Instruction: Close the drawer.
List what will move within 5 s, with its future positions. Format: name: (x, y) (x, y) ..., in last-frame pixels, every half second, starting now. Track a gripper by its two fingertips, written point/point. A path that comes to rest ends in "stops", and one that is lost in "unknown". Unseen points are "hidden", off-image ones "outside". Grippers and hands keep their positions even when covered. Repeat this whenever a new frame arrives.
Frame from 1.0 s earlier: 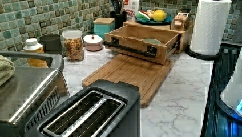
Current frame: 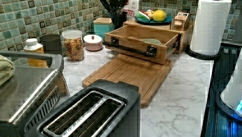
wooden drawer with black handle: (141, 43) (141, 43) (141, 43) (142, 43) (142, 42) (142, 42) (146, 40) (150, 38) (153, 36) (155, 35) (157, 33)
robot gripper: (118, 26)/(117, 25) (119, 39)/(118, 38) (114, 46)/(112, 45) (115, 52)/(113, 51) (122, 55)/(120, 55) (129, 59)/(127, 58) (134, 56)/(132, 55) (137, 51)/(136, 50) (141, 47)/(139, 46) (143, 46)/(142, 45) (146, 44)/(144, 44)

